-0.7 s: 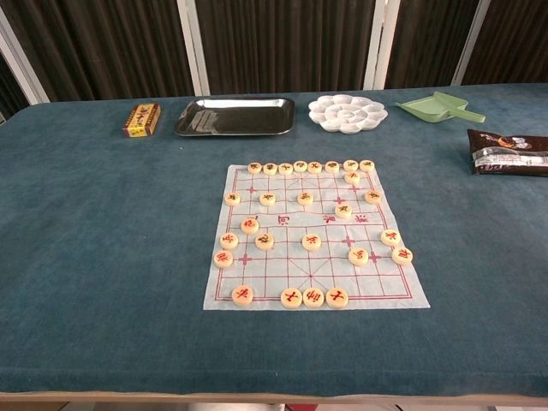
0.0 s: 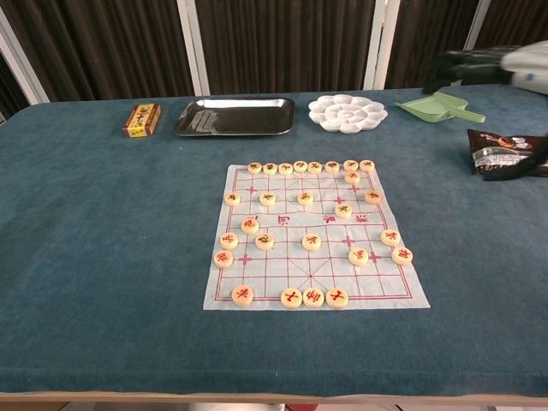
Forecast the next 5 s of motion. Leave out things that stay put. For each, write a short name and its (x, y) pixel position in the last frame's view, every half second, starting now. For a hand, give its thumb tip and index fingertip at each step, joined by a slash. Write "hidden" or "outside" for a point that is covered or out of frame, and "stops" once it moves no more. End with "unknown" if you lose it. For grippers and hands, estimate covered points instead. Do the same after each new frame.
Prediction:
red cannon xiangqi piece: (249, 226) (249, 226) (249, 226) (249, 226) (249, 226) (249, 226) (250, 225) (256, 210) (300, 205) (316, 212) (310, 222)
silver robot hand: (485, 177)/(426, 92) (374, 193)/(337, 145) (280, 210)/(262, 192) (263, 225)/(247, 208) (258, 230)/(243, 216) (254, 233)/(240, 220) (252, 234)/(240, 221) (257, 220)/(247, 205) (303, 215)/(291, 199) (319, 222)/(308, 207) (314, 230)/(302, 216)

